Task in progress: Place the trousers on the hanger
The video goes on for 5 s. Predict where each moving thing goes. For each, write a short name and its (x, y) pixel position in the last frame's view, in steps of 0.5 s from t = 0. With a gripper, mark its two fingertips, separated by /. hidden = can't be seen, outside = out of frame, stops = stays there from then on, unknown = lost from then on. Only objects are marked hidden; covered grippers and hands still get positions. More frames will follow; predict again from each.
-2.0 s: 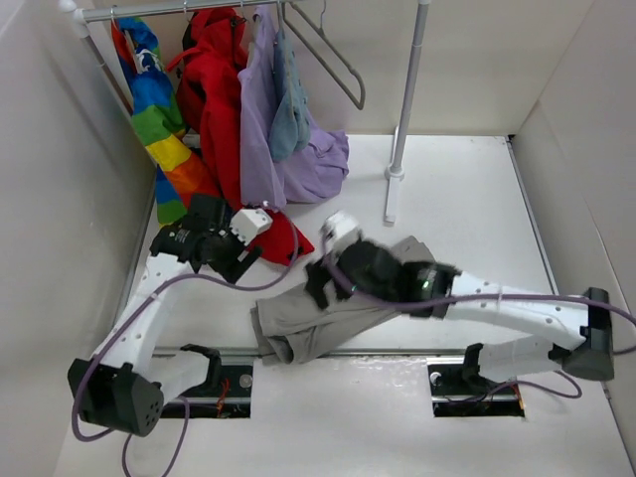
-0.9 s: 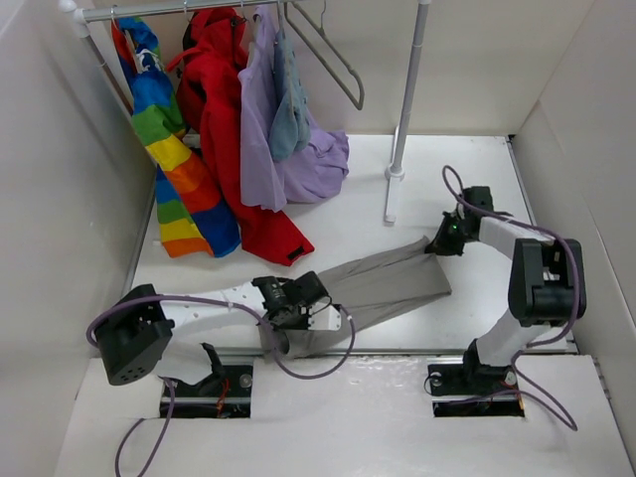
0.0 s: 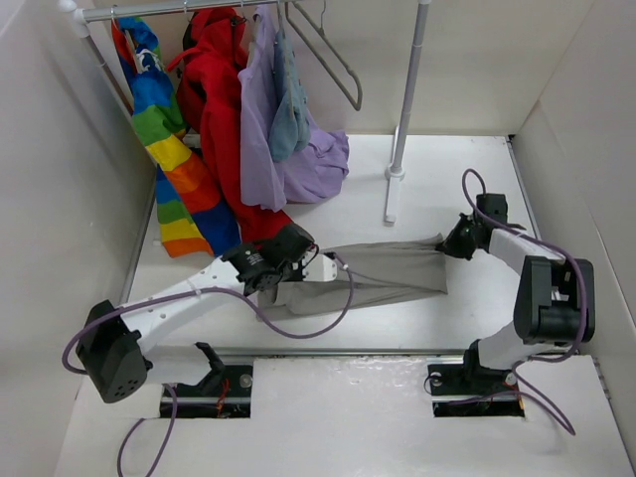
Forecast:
grey trousers: (353, 275) (346, 277) (345, 277) (343, 278) (342, 278) (343, 279) (343, 278) (341, 277) (337, 271) stops
robot's left gripper: (281, 259)/(281, 263) (256, 293)/(253, 318) (262, 277)/(264, 311) (257, 301)/(257, 304) (266, 281)/(267, 284) (260, 303)/(257, 332) (266, 270)/(270, 307) (264, 264)/(273, 295) (263, 255)/(274, 286) (255, 212)/(282, 247) (244, 196)/(274, 231)
robot's right gripper: (440, 249)/(440, 249) (431, 235)/(456, 249) (400, 246)/(420, 250) (373, 281)/(399, 282) (387, 286)/(387, 286) (385, 288)/(405, 287) (405, 247)/(433, 252) (425, 253)/(425, 253) (426, 234)/(451, 241) (417, 184)/(451, 183) (351, 73)/(388, 56)

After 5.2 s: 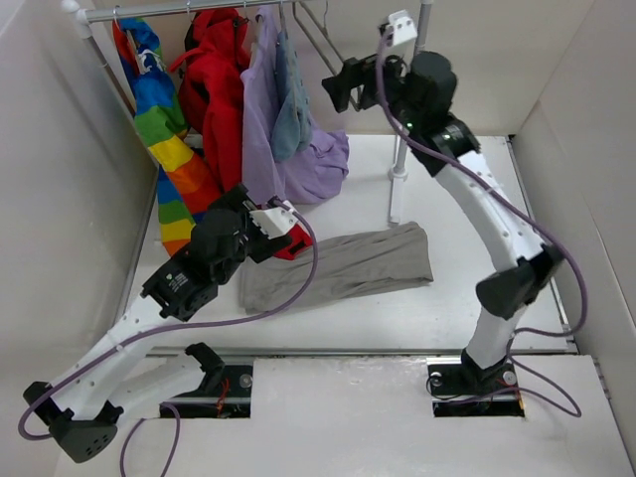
grey hanger: (328, 53) (316, 50) (337, 79) (359, 199) (355, 232) (354, 237) (354, 242) (354, 247) (357, 251) (367, 251) (372, 251)
robot's left gripper: (239, 193)/(269, 228) (231, 193)/(262, 226) (234, 184)/(269, 217) (292, 181)/(327, 206) (319, 212)/(352, 225) (327, 228)/(359, 237) (347, 236)/(349, 237) (338, 237)/(340, 237) (342, 238)/(345, 238) (357, 229)/(359, 229) (354, 241)/(356, 241)
robot's right gripper: (324, 79)/(358, 65) (330, 83)/(330, 83) (354, 108)/(355, 108) (370, 241)/(371, 241) (364, 293)/(365, 293) (363, 293)/(363, 293) (361, 292)/(362, 292) (339, 306)/(371, 295) (378, 223)/(410, 226) (416, 267)/(442, 280) (406, 265)/(406, 265)

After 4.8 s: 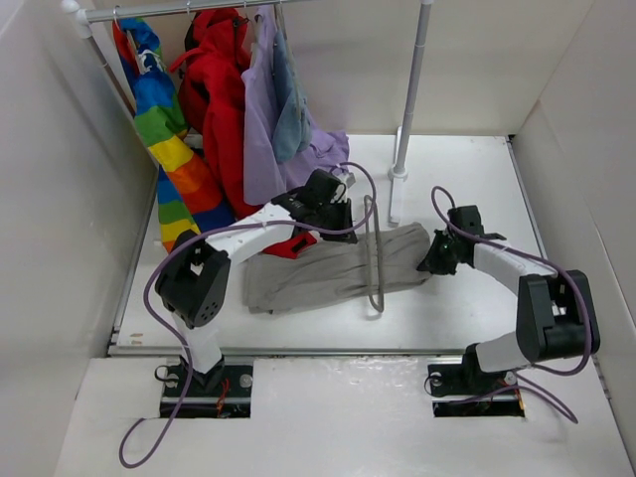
grey trousers: (337, 268) (332, 270) (327, 272) (328, 271) (326, 271) (323, 271) (323, 271) (326, 271) (328, 271) (323, 272) (332, 272)
robot's right gripper: (420, 269)/(420, 269) (358, 258)/(359, 258) (346, 255)/(369, 247) (414, 243)/(414, 243) (399, 246)/(399, 246) (362, 232)/(362, 232) (358, 231)/(362, 231) (379, 244)/(390, 243) (377, 260)/(384, 259) (362, 263)/(362, 263) (369, 249)/(384, 248)

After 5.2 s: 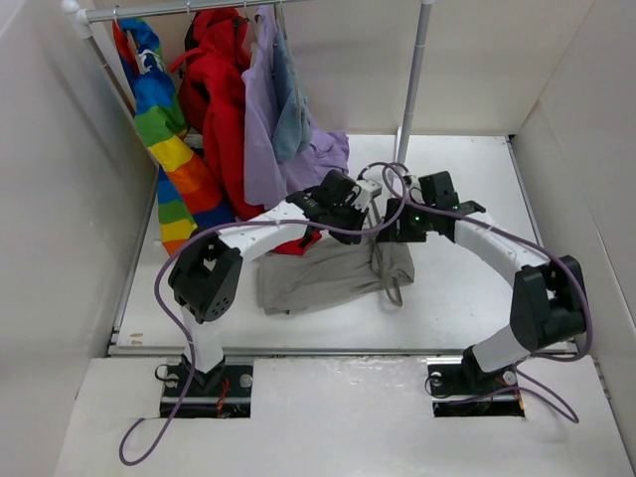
grey trousers: (336, 271) (340, 271) (339, 274) (337, 279) (335, 281) (334, 286) (340, 285) (343, 283) stops
grey hanger: (385, 249) (386, 250) (388, 251) (387, 251) (385, 253) (384, 260) (389, 260) (391, 259) (395, 254) stops
robot's left gripper: (358, 241)/(360, 242) (360, 242)/(362, 243) (363, 242)/(364, 244) (357, 247)/(358, 249) (353, 252)/(355, 253) (358, 244)/(359, 246) (361, 246)/(362, 248) (365, 244)/(366, 246) (371, 238)/(372, 240) (372, 238)/(373, 240) (369, 232)/(380, 243)
robot's right gripper: (378, 239)/(395, 240) (396, 236)/(404, 238) (368, 232)/(368, 232) (360, 240)/(360, 240) (354, 245)/(354, 245) (352, 252)/(355, 251) (369, 244)/(381, 242) (379, 225)/(397, 223) (394, 246)/(401, 245) (386, 262)/(395, 261) (391, 261)/(392, 261)

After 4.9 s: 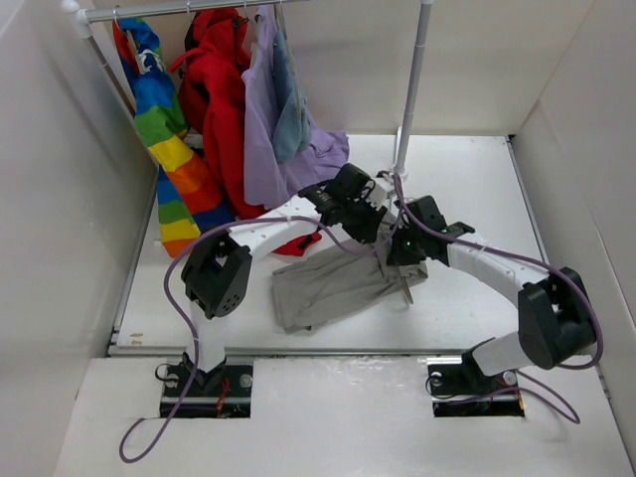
grey trousers: (347, 281) (348, 280) (347, 280) (346, 280) (345, 280) (345, 280) (343, 276) (368, 260) (376, 248) (398, 187) (374, 265)
grey hanger: (396, 252) (401, 246) (397, 242) (395, 240) (396, 240) (396, 240) (400, 233) (389, 228) (394, 208) (396, 149) (390, 215)
robot's left gripper: (371, 235)/(376, 241) (363, 232)/(371, 249) (375, 239)/(375, 264) (389, 233)/(381, 256) (393, 234)/(380, 253) (384, 253)/(383, 255) (384, 220)/(383, 223) (358, 201)/(358, 206) (332, 230)/(327, 263) (326, 204)/(332, 232) (344, 128)/(348, 166)
robot's right gripper: (391, 262)/(391, 262) (394, 257)/(395, 257) (396, 255)/(397, 255) (396, 255)/(397, 255) (398, 254)/(399, 254) (398, 254)/(399, 254) (406, 239)/(407, 240) (396, 239)/(396, 239) (402, 218)/(403, 218) (411, 164)/(412, 163) (396, 227)/(396, 226)

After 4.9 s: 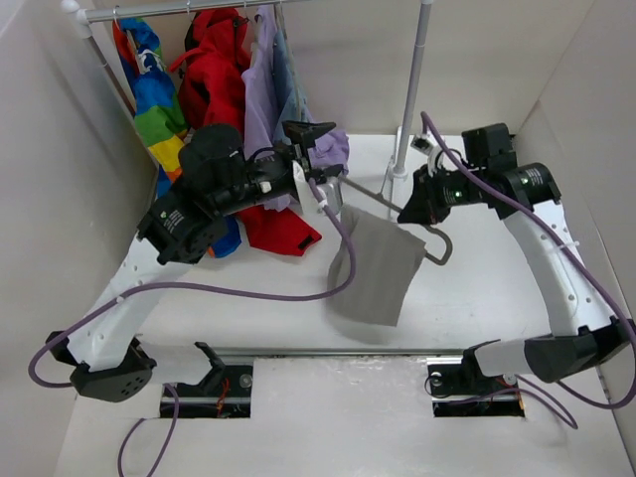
grey trousers: (376, 263) (368, 273) (364, 267) (376, 268) (387, 255) (404, 213) (384, 128) (383, 89) (377, 80) (381, 86) (385, 91)
grey hanger: (394, 211) (372, 238) (365, 236) (377, 226) (399, 211) (411, 162) (402, 72) (407, 42) (400, 35) (400, 39) (401, 41)
robot's left gripper: (337, 126)/(344, 163) (381, 172)/(372, 202) (378, 186)/(377, 190) (358, 175)/(358, 180) (347, 152)/(353, 188) (301, 138)/(326, 179) (268, 172)/(300, 206) (265, 181)/(296, 215) (264, 180)/(295, 213) (263, 179)/(294, 213) (253, 176)/(286, 210)
robot's right gripper: (398, 217)/(398, 217) (385, 239)/(385, 239) (378, 243)/(379, 242) (386, 227)/(386, 227) (397, 218)/(398, 217) (423, 165)/(424, 165) (411, 78)/(413, 77) (415, 42)/(417, 42) (400, 41)/(401, 41) (388, 49)/(415, 50) (402, 74)/(440, 72)

